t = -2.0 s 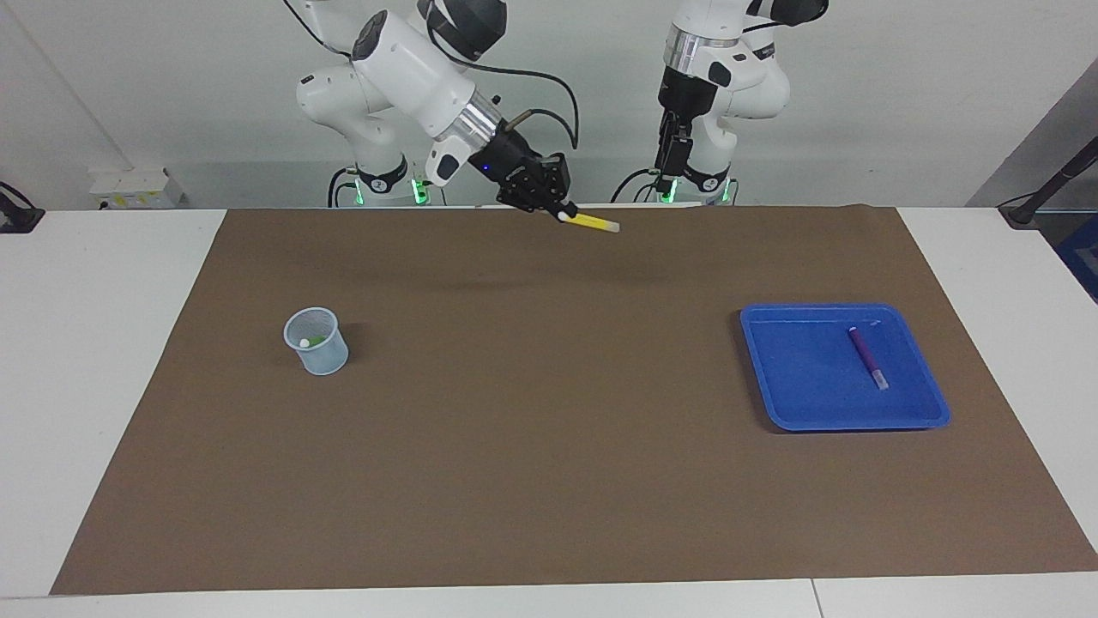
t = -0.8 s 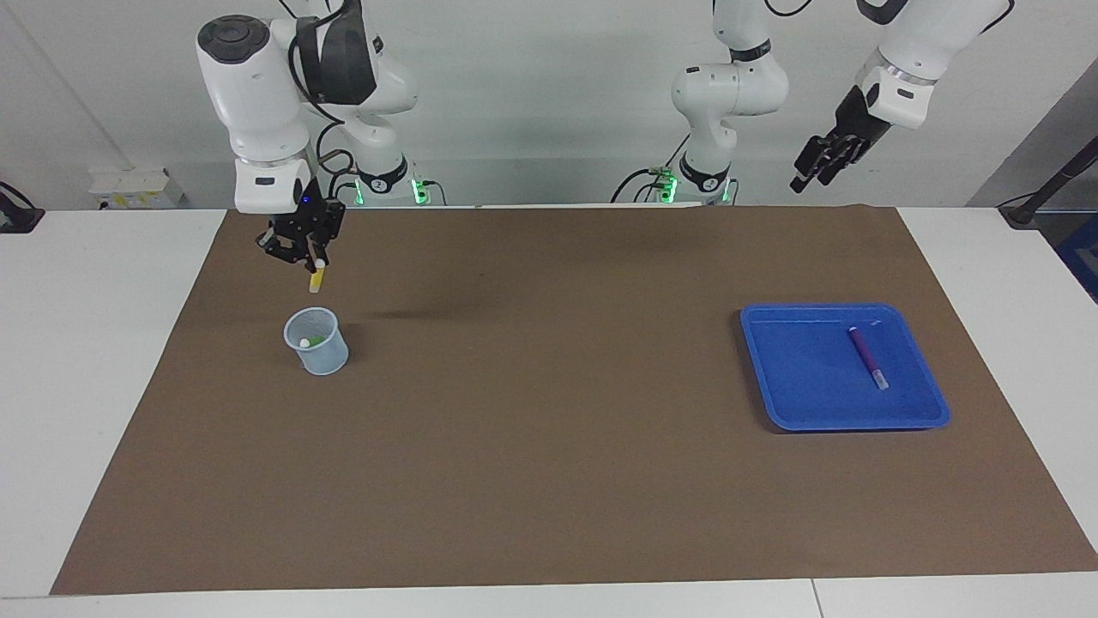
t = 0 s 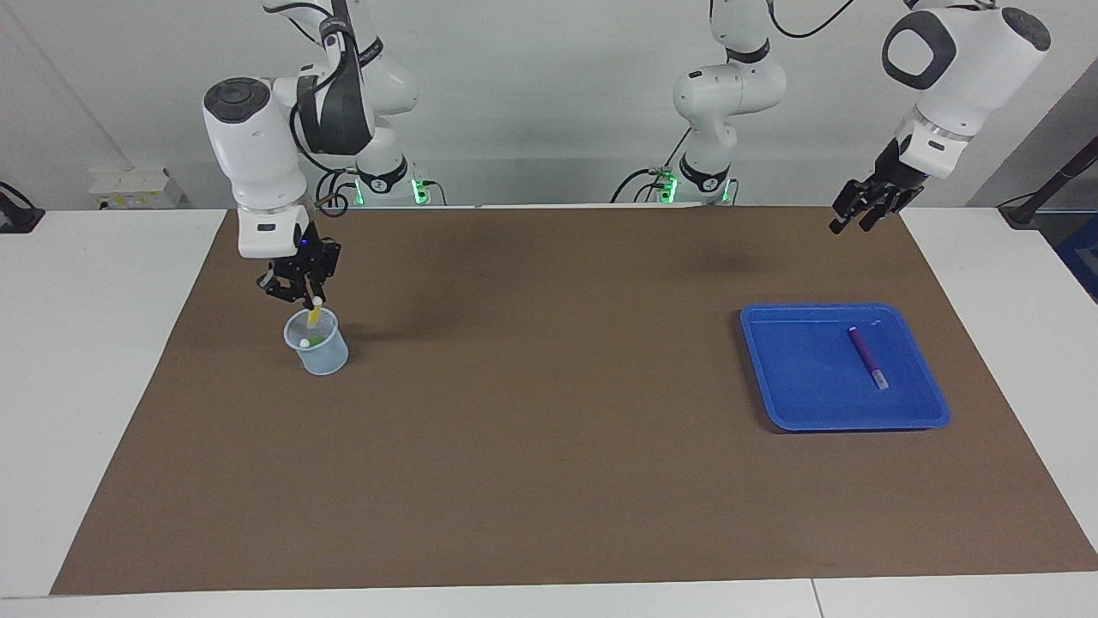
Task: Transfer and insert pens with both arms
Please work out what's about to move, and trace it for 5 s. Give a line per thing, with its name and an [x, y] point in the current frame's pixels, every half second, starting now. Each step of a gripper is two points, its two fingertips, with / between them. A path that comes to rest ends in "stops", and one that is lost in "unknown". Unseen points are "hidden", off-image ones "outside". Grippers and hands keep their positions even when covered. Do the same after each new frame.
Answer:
robot's left gripper: [836, 228]/[864, 225] [850, 264]/[878, 260] [861, 297]/[887, 294] [868, 319]/[897, 315] [868, 346]/[896, 342] [865, 360]/[892, 356] [861, 368]/[886, 365] [864, 368]/[886, 365] [870, 368]/[878, 367] [872, 367]/[879, 366] [886, 352]/[893, 350]
robot's right gripper: [309, 305]/[318, 299] [293, 310]/[328, 285] [303, 285]/[348, 252] [375, 269]/[424, 243] [408, 255]/[457, 237] [441, 244]/[490, 233] [464, 239]/[508, 235] [473, 237]/[516, 235] stops

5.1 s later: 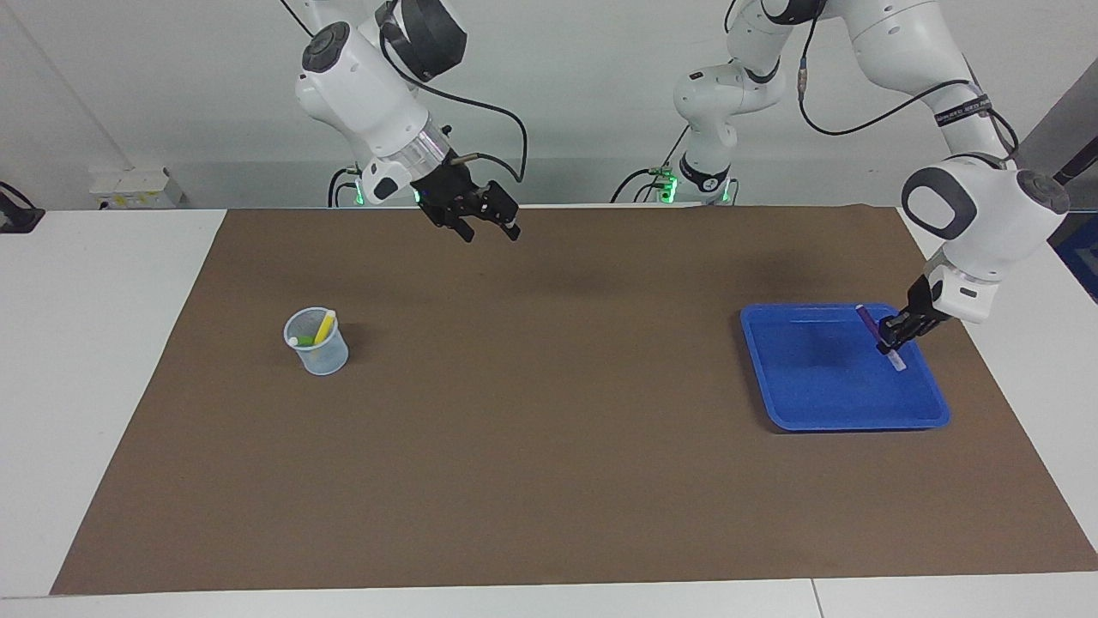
purple pen: [880, 336] [870, 317] [860, 270] [825, 241] [772, 212] [736, 193] [690, 183] stops
robot's left gripper: [885, 349]/[892, 347] [876, 322]/[881, 319] [874, 283]/[876, 278] [841, 252]/[840, 246] [788, 223]/[786, 217] [735, 198]/[733, 193] [706, 193]/[704, 187] stops
robot's right gripper: [473, 237]/[516, 236] [473, 237]/[516, 236] [473, 237]/[516, 236] [473, 237]/[516, 236] [472, 237]/[515, 236] [481, 233]/[521, 232] [517, 218]/[552, 211] [591, 178]/[626, 168] [620, 163]/[654, 150] [636, 172]/[669, 159] [651, 176]/[666, 170]

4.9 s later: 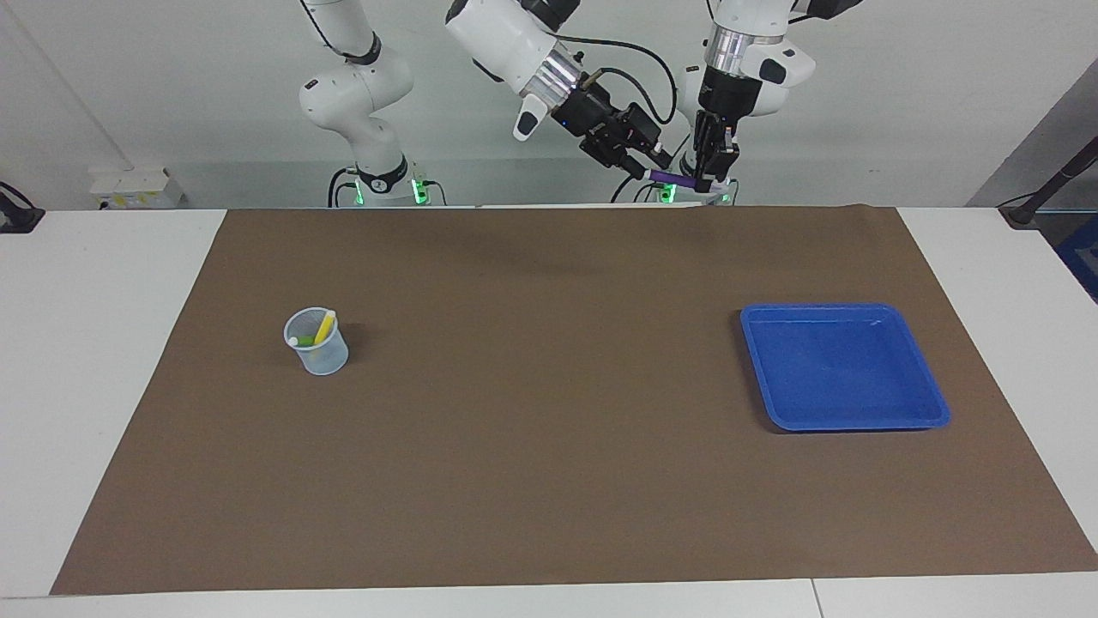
purple pen: [684, 182] [686, 182] [686, 182] [686, 182] [685, 183] [654, 204] [597, 227] [388, 266] [318, 296] [309, 319] [316, 345]
robot's left gripper: [702, 191]/[699, 185] [704, 191]/[701, 185] [703, 191]/[700, 186] [704, 191]/[701, 186] [704, 191]/[701, 185] [710, 196]/[698, 174] [731, 198]/[727, 177] [787, 197]/[797, 180] [837, 185]/[858, 176] [857, 181]/[887, 175] [855, 178]/[899, 169]
robot's right gripper: [650, 176]/[667, 169] [655, 176]/[663, 173] [651, 177]/[664, 173] [656, 177]/[661, 175] [654, 179]/[659, 177] [633, 195]/[640, 192] [539, 233]/[548, 230] [388, 263]/[397, 258] [318, 278]/[326, 272] [307, 303]/[315, 297] [297, 305]/[328, 280]

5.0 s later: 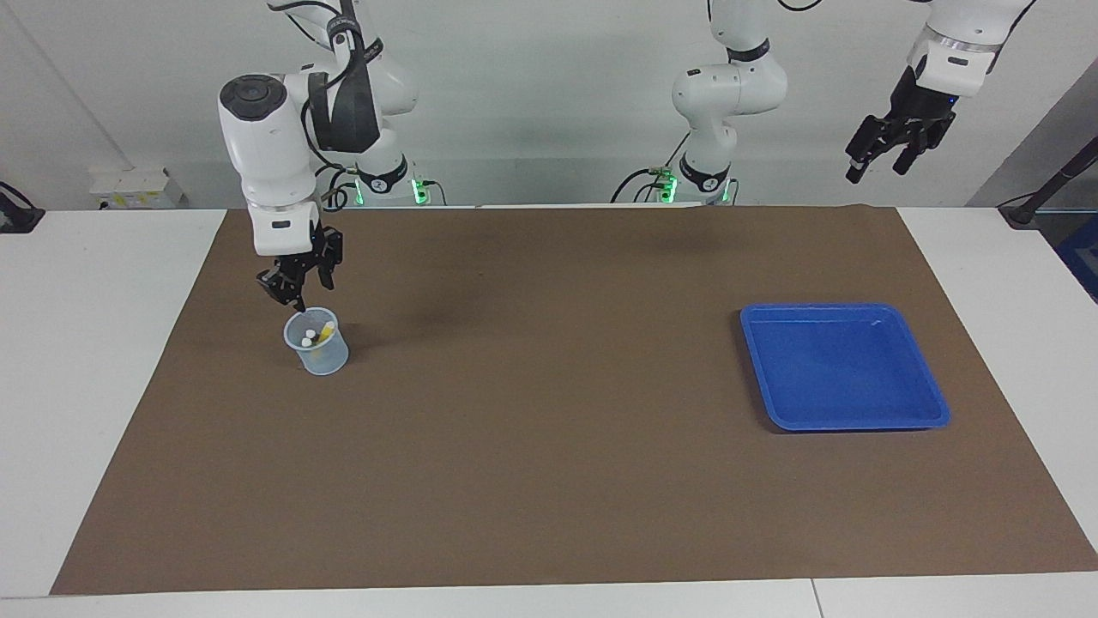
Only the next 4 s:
robot's left gripper: [855, 178]/[899, 169] [860, 178]/[905, 168] [862, 193]/[909, 182] [863, 221]/[911, 209] [847, 242]/[897, 231] stops
robot's right gripper: [296, 305]/[328, 280] [283, 253]/[335, 225] [282, 244]/[338, 218] [278, 247]/[335, 223] [276, 256]/[336, 233] [281, 256]/[340, 234] [278, 256]/[338, 233] [282, 250]/[343, 233] [273, 235]/[336, 224]

